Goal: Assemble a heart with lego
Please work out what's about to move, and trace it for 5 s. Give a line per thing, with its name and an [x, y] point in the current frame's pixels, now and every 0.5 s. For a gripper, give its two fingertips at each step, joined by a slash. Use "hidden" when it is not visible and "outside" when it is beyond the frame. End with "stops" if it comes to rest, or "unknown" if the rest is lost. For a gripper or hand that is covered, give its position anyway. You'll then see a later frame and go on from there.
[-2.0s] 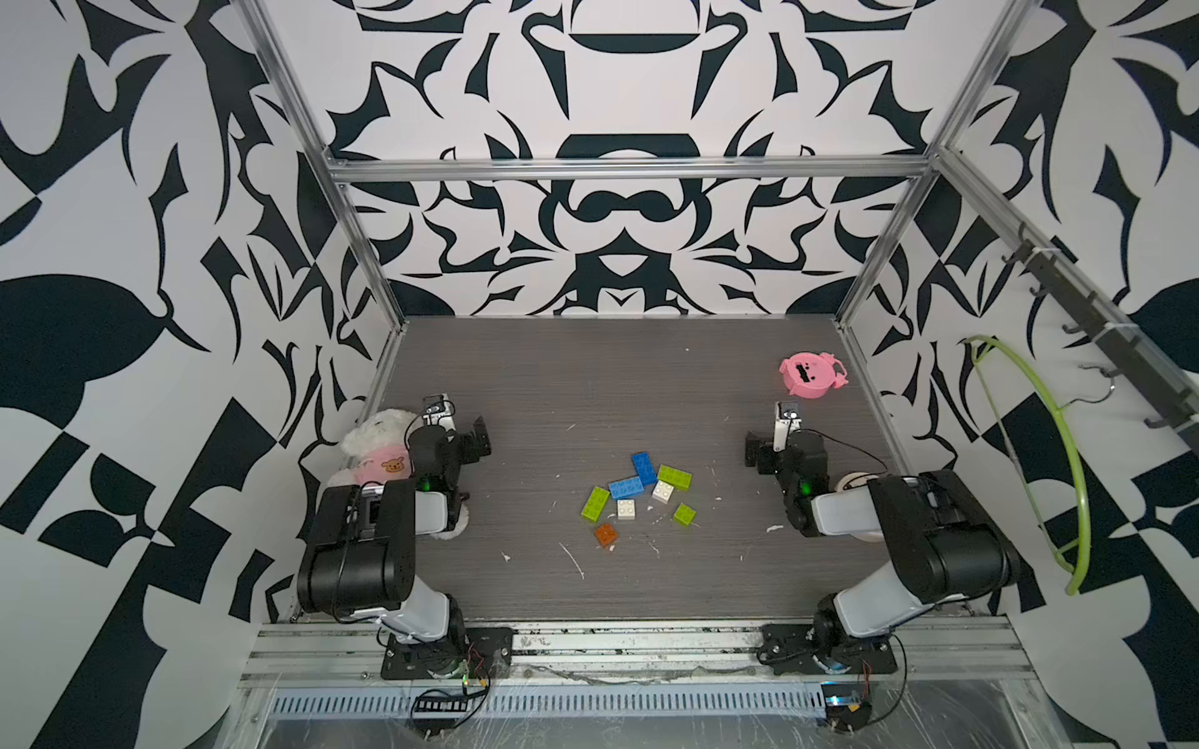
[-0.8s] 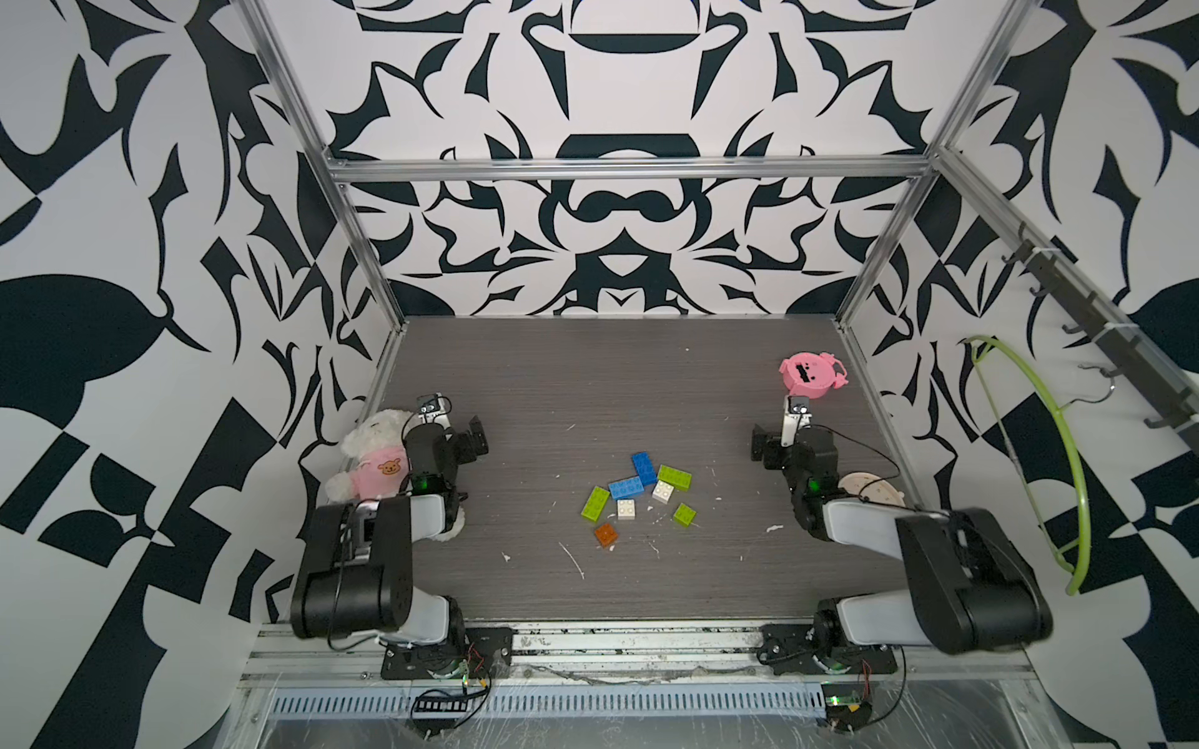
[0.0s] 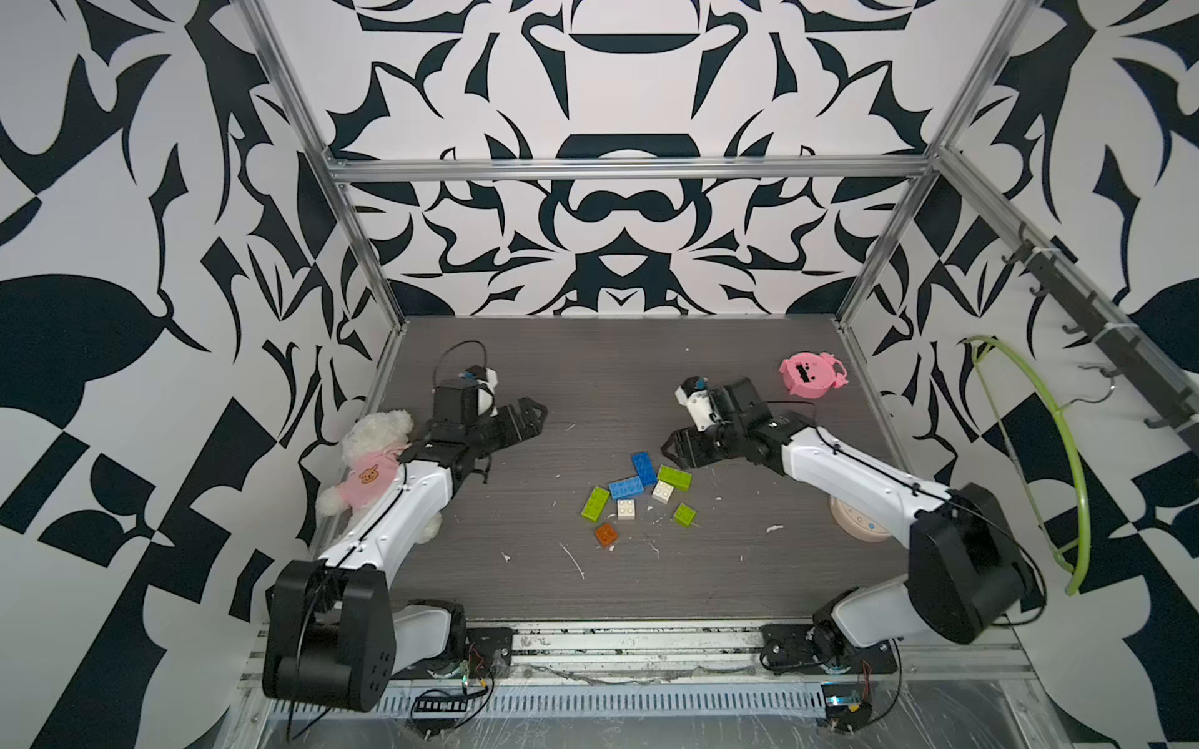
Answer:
long lime green brick: [674, 477] [674, 477] [674, 477] [691, 471] hidden hidden hidden hidden [699, 466] stops
small white brick: [661, 491] [661, 491] [661, 491] [661, 491] [661, 491] [661, 491] hidden hidden hidden hidden [658, 427]
left gripper: [545, 406]/[541, 418] [579, 440]/[575, 451] [592, 431]/[588, 442] [595, 432]/[590, 444] stops
right gripper: [661, 449]/[669, 461] [661, 483]/[674, 494] [669, 474]/[682, 483] [682, 469]/[698, 470] [684, 476]/[699, 477] [673, 494]/[686, 502] [658, 496]/[672, 502] [658, 490]/[673, 494] [657, 470]/[672, 473] [657, 434]/[672, 437] [678, 453]/[695, 453]

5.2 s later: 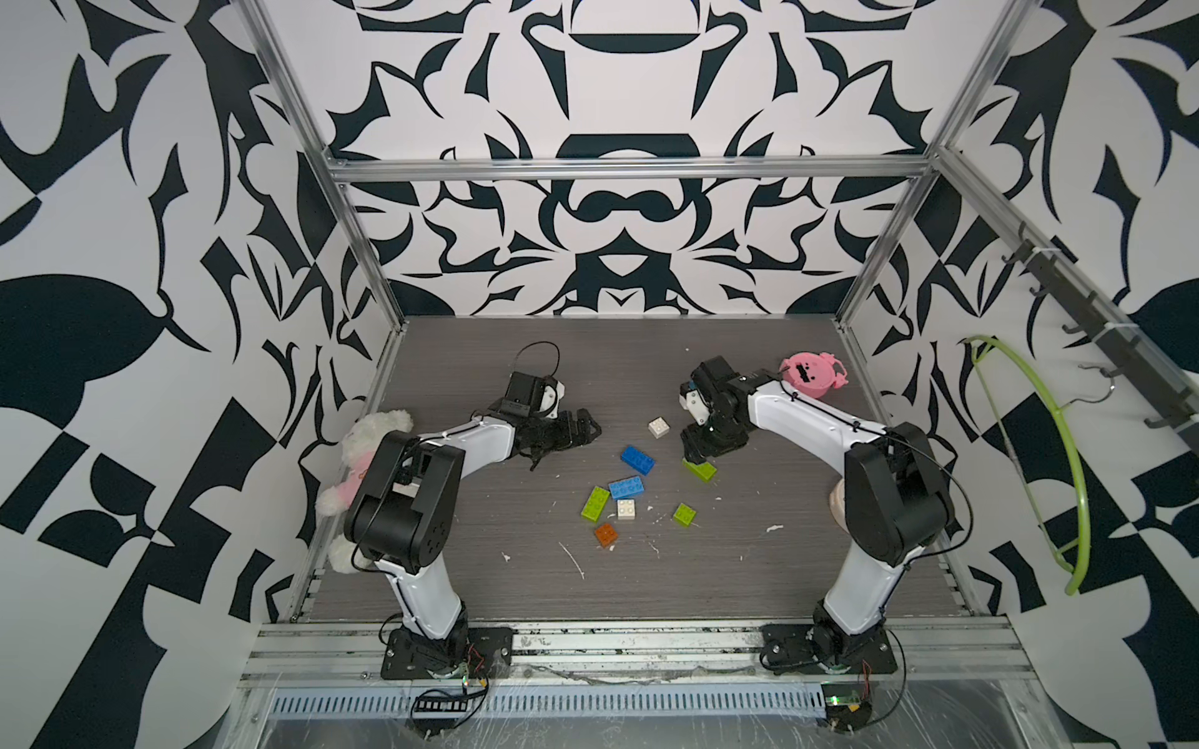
long lime green brick: [699, 466] [699, 466] [699, 466] [688, 444] [664, 408] [661, 424] [661, 427] [661, 427] [661, 427] [661, 427] hidden
right gripper: [686, 459]/[702, 459] [688, 472]/[708, 463] [689, 471]/[707, 462] [679, 448]/[696, 440] [656, 411]/[673, 405] [653, 426]/[669, 418] [654, 427]/[671, 419] [651, 425]/[669, 418] [653, 440]/[671, 438] [664, 482]/[681, 486] [650, 488]/[668, 492]

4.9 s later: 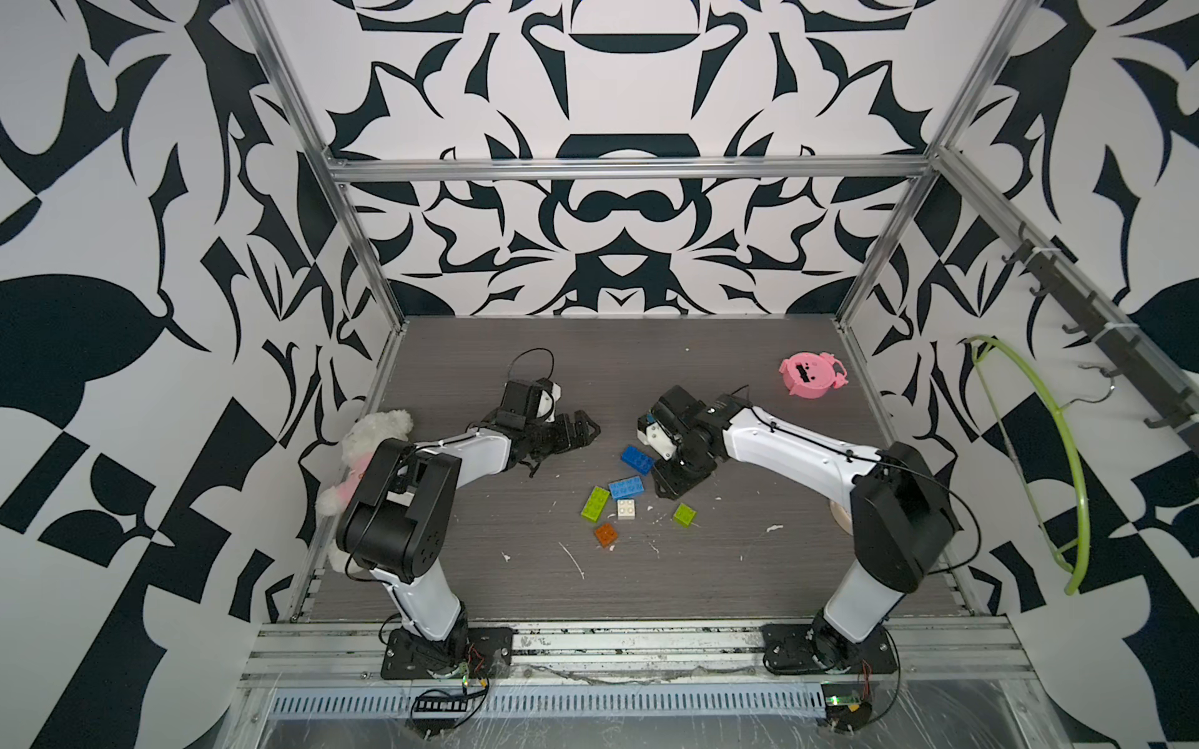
dark blue brick: [637, 459] hidden [641, 459] [641, 459] [639, 459] [639, 459] [642, 445] [655, 392] [660, 414] stops
left gripper: [601, 429]/[596, 440] [597, 431]/[592, 442] [596, 433]/[590, 444] [596, 433]/[590, 444] [596, 433]/[590, 444] [596, 433]/[590, 444] [598, 428]/[593, 439] [614, 407]/[609, 417] [639, 402]/[634, 412] [645, 401]/[640, 411] [649, 405]/[643, 415]
right gripper: [658, 494]/[674, 498] [625, 464]/[646, 465] [628, 457]/[648, 453] [629, 461]/[650, 455] [631, 459]/[650, 453] [631, 463]/[648, 455] [634, 448]/[651, 441] [647, 396]/[664, 388] [650, 416]/[667, 410] stops

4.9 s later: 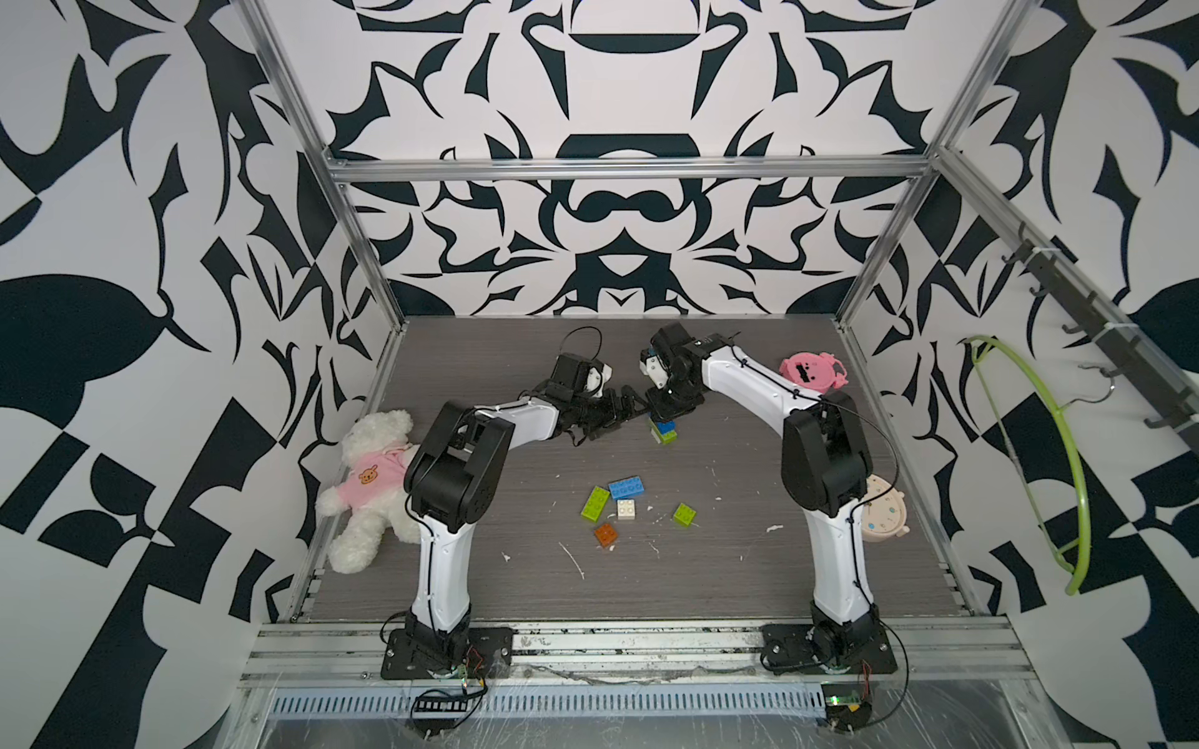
right gripper: [654, 421]/[671, 416] [654, 421]/[671, 416] [654, 423]/[673, 418] [656, 412]/[673, 414] [674, 504]/[693, 511] [675, 524]/[694, 531] [676, 523]/[692, 529] [677, 500]/[692, 505] [676, 461]/[691, 467] [671, 445]/[686, 449] [668, 437]/[683, 439]

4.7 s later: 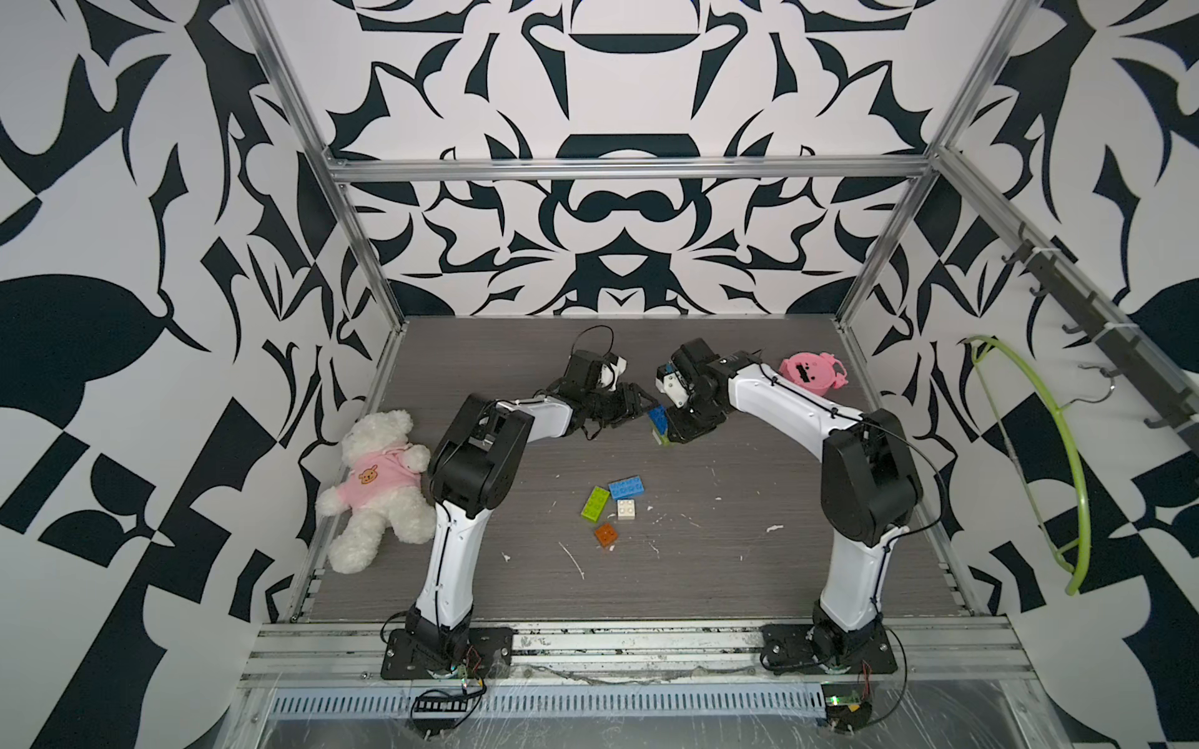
left gripper: [658, 399]/[650, 412] [659, 401]/[651, 414] [660, 404]/[653, 416] [661, 404]/[654, 416] [661, 405]/[653, 416] [656, 411]/[649, 422] [649, 423]/[641, 434] [646, 421]/[638, 432] [631, 415]/[623, 427] [578, 421]/[570, 434] [580, 421]/[572, 434]
right gripper: [669, 438]/[684, 442] [668, 436]/[683, 437] [668, 433]/[683, 432] [669, 431]/[685, 428] [668, 429]/[685, 426] [667, 425]/[684, 422] [668, 424]/[684, 424] [665, 427]/[681, 431] [653, 443]/[670, 449] [617, 488]/[638, 495] [613, 491]/[634, 497]

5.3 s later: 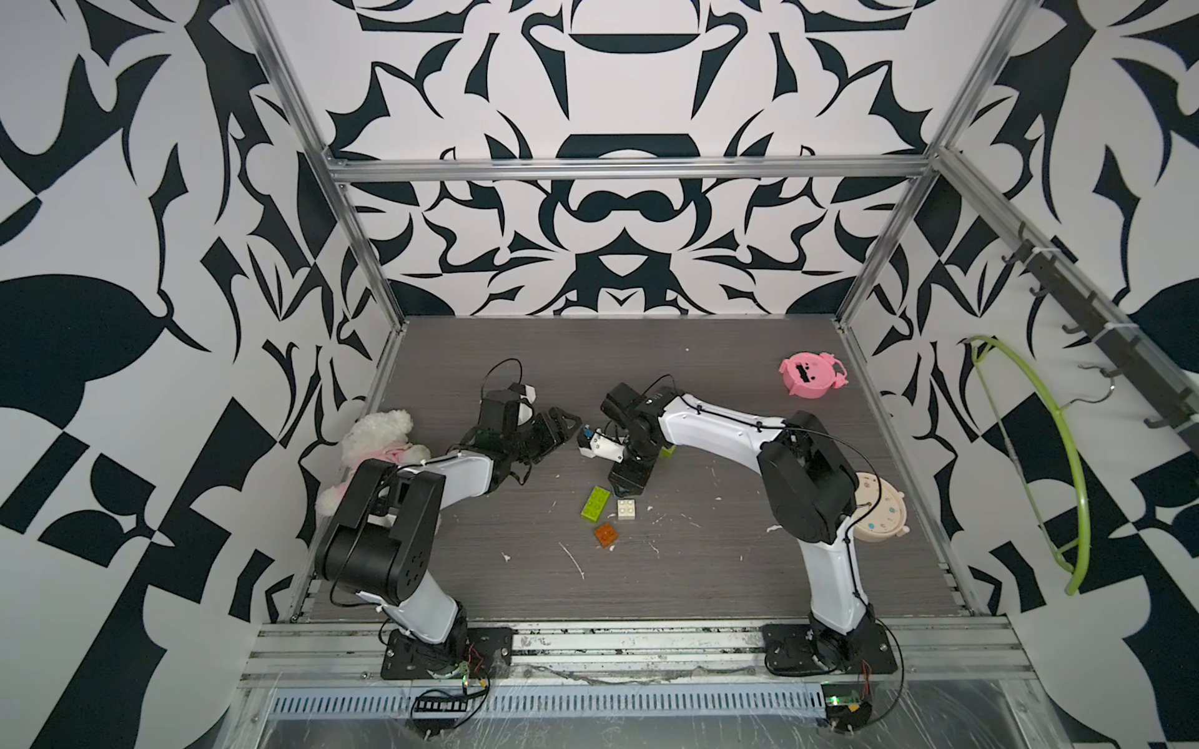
light blue brick: hidden [631, 494] [631, 496] [633, 481] [641, 408] [646, 419] [646, 421] [660, 430] [667, 437] stops
left gripper: [581, 419]/[573, 433] [583, 418]/[573, 431] [583, 418]/[573, 431] [587, 416]/[578, 429] [607, 410]/[599, 421] [629, 402]/[620, 421] [633, 399]/[625, 420] [639, 408]/[630, 428] [643, 413]/[633, 433] [644, 418]/[635, 438] [650, 425]/[641, 444]
right gripper: [613, 489]/[633, 496] [622, 496]/[643, 504] [624, 496]/[641, 499] [626, 482]/[643, 485] [637, 413]/[655, 418] [637, 421]/[655, 424] [638, 421]/[655, 424] [652, 431]/[669, 431] [661, 439]/[677, 437] stops

